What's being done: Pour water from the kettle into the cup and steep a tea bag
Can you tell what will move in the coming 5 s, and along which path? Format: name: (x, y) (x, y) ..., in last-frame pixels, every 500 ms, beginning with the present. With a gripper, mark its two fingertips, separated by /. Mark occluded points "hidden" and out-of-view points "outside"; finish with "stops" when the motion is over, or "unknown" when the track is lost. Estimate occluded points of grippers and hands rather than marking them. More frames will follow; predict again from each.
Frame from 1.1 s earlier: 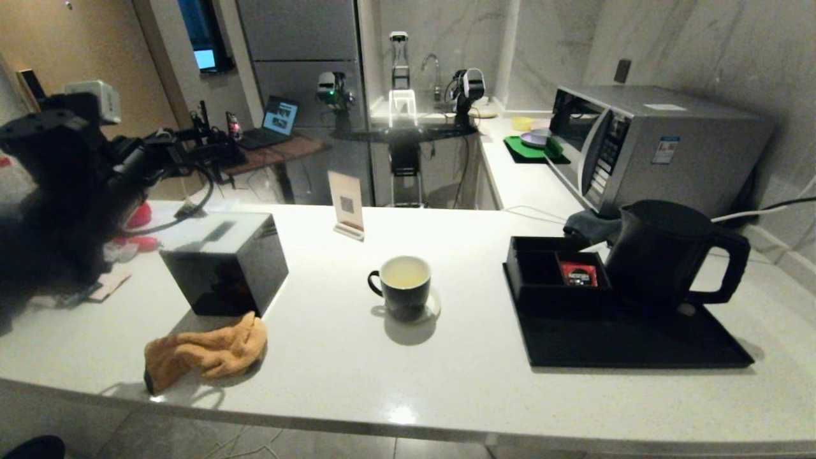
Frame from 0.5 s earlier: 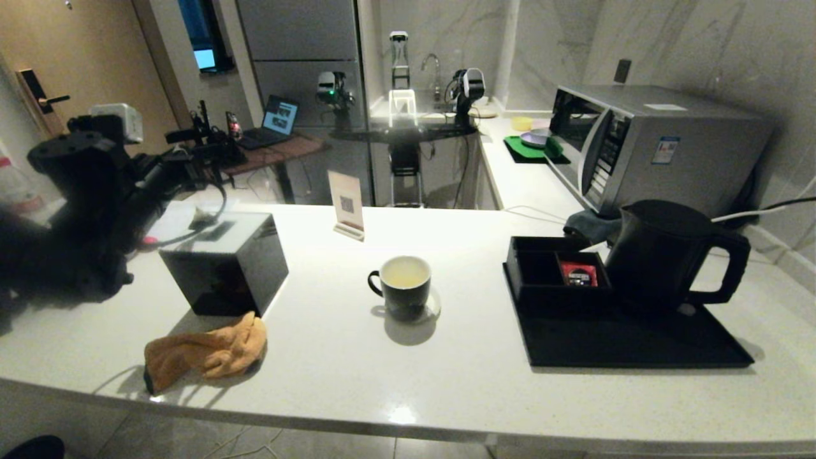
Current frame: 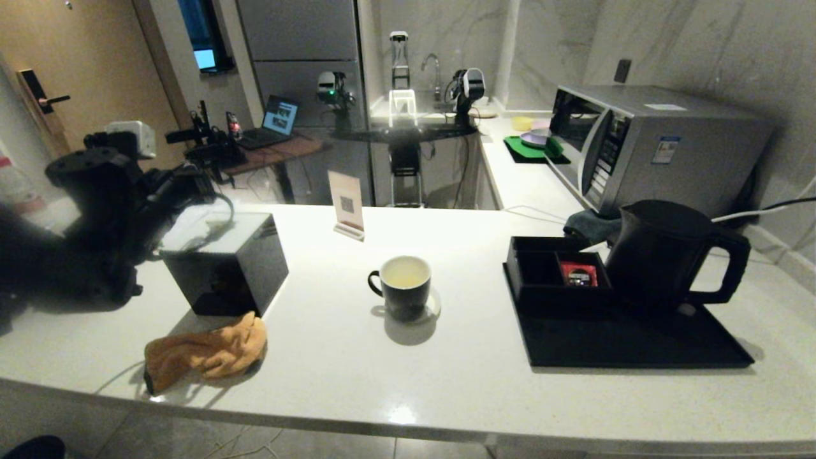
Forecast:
robot's left gripper: (194, 167)/(196, 167) (204, 179)/(206, 179) (201, 184)/(203, 184) (188, 161)/(190, 161) (187, 160)/(189, 160) (194, 174)/(196, 174) (196, 177)/(197, 177) (199, 179)/(200, 179) (197, 190)/(198, 190) (193, 197)/(208, 195) (176, 199)/(219, 194)

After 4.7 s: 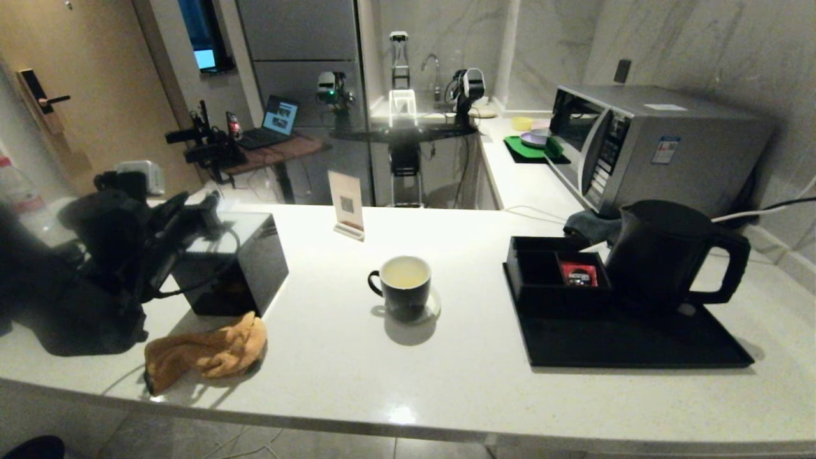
robot's left gripper: (186, 199)/(214, 195) (166, 199)/(215, 193) (127, 202)/(190, 200) (110, 199)/(179, 200) (79, 167)/(158, 169) (73, 144)/(131, 146) (131, 157)/(133, 157) (134, 238)/(136, 238) (121, 383)/(123, 383) outside outside

